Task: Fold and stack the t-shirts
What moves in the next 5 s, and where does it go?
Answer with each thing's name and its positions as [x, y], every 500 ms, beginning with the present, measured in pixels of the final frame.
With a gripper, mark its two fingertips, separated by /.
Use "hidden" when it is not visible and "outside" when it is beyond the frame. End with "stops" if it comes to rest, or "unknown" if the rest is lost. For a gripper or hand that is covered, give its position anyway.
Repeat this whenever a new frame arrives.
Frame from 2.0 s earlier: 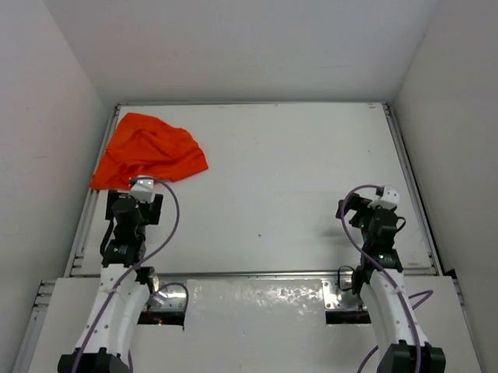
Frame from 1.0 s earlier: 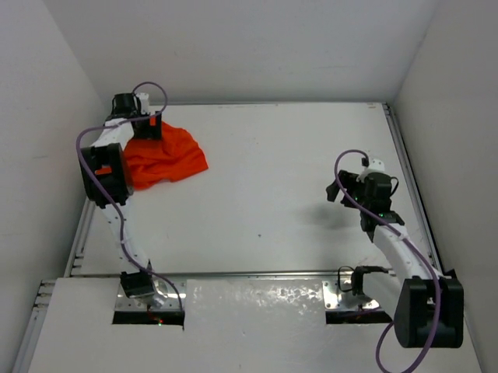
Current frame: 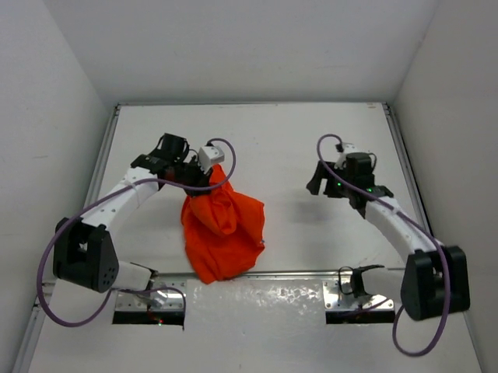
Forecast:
orange t-shirt: [222, 228] [224, 224] [225, 222] [225, 222] [232, 219] [234, 219] [236, 213] [248, 87] [252, 144] [249, 162] [249, 162]
robot's left gripper: [210, 190]/[211, 192] [213, 184]/[214, 185] [214, 182]/[215, 184] [204, 167]/[211, 174] [210, 176]/[217, 187] [197, 174]/[210, 190] [203, 185]/[204, 186] [147, 45]/[149, 46] [177, 180]/[183, 189] [151, 169]/[159, 176] [160, 178]/[172, 182]
robot's right gripper: [308, 185]/[328, 187] [263, 199]/[278, 195] [249, 184]/[266, 182] [252, 191]/[253, 191] [268, 171]/[268, 171] [272, 175]/[273, 175] [280, 170]/[280, 170] [344, 30]/[345, 30] [315, 204]/[323, 202] [328, 188]/[342, 189] [291, 156]/[307, 154]

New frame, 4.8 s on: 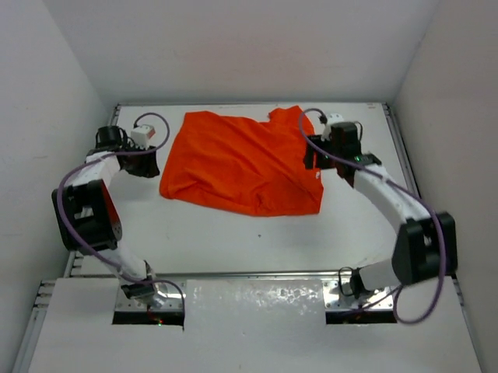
orange t-shirt: [249, 162] [249, 162] [249, 162] [249, 162] [249, 162] [249, 162] [248, 124] [252, 136] [252, 169] [245, 187] [244, 181]
robot's left gripper: [151, 169]/[160, 172] [165, 178]/[176, 183] [167, 184]/[178, 189] [166, 184]/[177, 190] [169, 187]/[177, 192] [173, 191]/[174, 192] [169, 111]/[170, 111] [171, 95]/[173, 96] [170, 210]/[171, 211] [163, 221]/[164, 222] [165, 197]/[167, 198]
robot's right gripper: [306, 160]/[324, 158] [278, 169]/[289, 167] [273, 178]/[284, 174] [276, 181]/[286, 177] [277, 182]/[288, 177] [282, 179]/[282, 178] [292, 95]/[292, 95] [335, 104]/[335, 104] [318, 226]/[318, 225] [317, 230]/[318, 230] [308, 190]/[308, 190]

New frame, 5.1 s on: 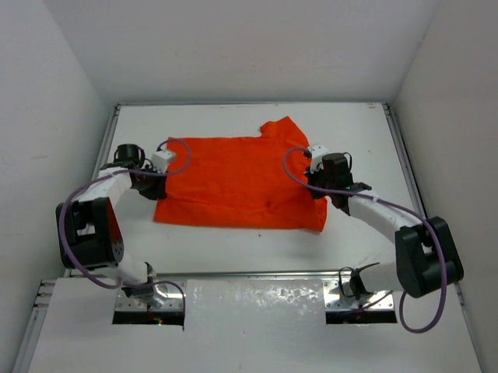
orange t-shirt: [244, 180] [242, 176] [242, 174] [242, 173] [242, 173] [242, 173] [243, 173] [244, 173] [244, 173] [244, 177] [248, 202]
robot's left gripper: [164, 196]/[165, 197] [159, 197]/[161, 197] [159, 193]/[160, 193] [146, 178]/[159, 181] [145, 178]/[157, 180] [155, 201]/[167, 203] [153, 197]/[165, 199] [149, 175]/[165, 179] [153, 200]/[168, 202] [160, 200]/[162, 201] [153, 230]/[158, 232]
robot's right gripper: [308, 186]/[308, 186] [302, 164]/[302, 164] [302, 161]/[303, 161] [298, 152]/[308, 150] [317, 174]/[318, 174] [307, 198]/[308, 198] [317, 198]/[318, 198] [322, 184]/[337, 186] [321, 203]/[331, 205] [323, 209]/[323, 209] [332, 239]/[334, 240]

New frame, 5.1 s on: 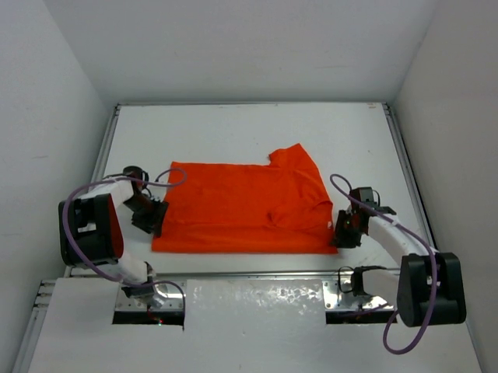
orange t-shirt: [248, 206] [248, 206] [248, 206] [248, 206] [248, 206] [248, 207] [246, 211] [245, 218] stops
robot's left gripper: [151, 232]/[160, 235] [129, 168]/[147, 172] [152, 166]/[167, 164] [166, 160]/[179, 160] [170, 164]/[182, 163] [176, 166]/[177, 166] [171, 165]/[172, 166] [168, 184]/[169, 185] [156, 194]/[165, 208] [158, 186]/[170, 193] [163, 189]/[172, 192]
robot's right gripper: [331, 243]/[337, 245] [329, 179]/[351, 183] [301, 140]/[315, 143] [294, 145]/[304, 146] [296, 147]/[305, 147] [301, 153]/[302, 153] [311, 171]/[311, 171] [316, 195]/[316, 195] [314, 213]/[314, 213] stops

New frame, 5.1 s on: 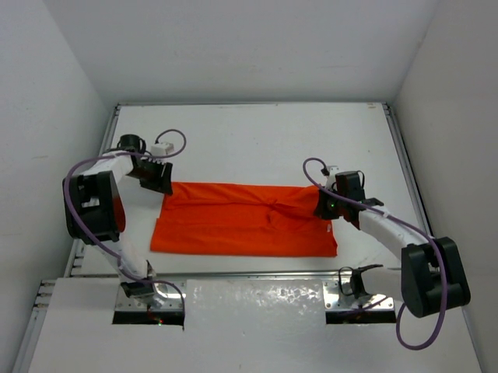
robot's left gripper: [163, 190]/[173, 193] [168, 191]/[176, 194] [170, 198]/[176, 200] [169, 189]/[178, 192] [170, 196]/[178, 199] [174, 198]/[175, 199] [173, 175]/[174, 175] [171, 210]/[173, 212] [159, 206]/[167, 214] [157, 187]/[166, 194] [162, 196]/[173, 201]
robot's right gripper: [314, 212]/[315, 212] [315, 213]/[315, 213] [315, 213]/[316, 212] [316, 212]/[316, 212] [316, 211]/[316, 211] [316, 211]/[316, 211] [318, 190]/[318, 190] [318, 215]/[318, 215] [313, 221]/[325, 217] [299, 182]/[300, 181] [282, 217]/[283, 217]

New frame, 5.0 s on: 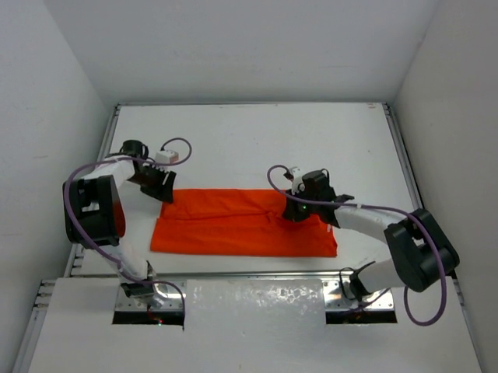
robot's left gripper: [163, 196]/[173, 201] [162, 185]/[173, 190] [220, 165]/[228, 175] [188, 182]/[198, 188] [161, 162]/[176, 166] [154, 173]/[169, 175] [163, 181]/[176, 183] [165, 192]/[177, 194] [168, 193]/[177, 194] [170, 196]/[172, 196] [168, 193]/[169, 193]
robot's right gripper: [283, 215]/[283, 215] [280, 222]/[280, 222] [301, 210]/[301, 210] [313, 226]/[313, 226] [326, 179]/[335, 181] [323, 186]/[329, 187] [315, 195]/[321, 197] [315, 196]/[323, 198] [315, 193]/[322, 195] [320, 197]/[321, 197] [322, 197]/[324, 198]

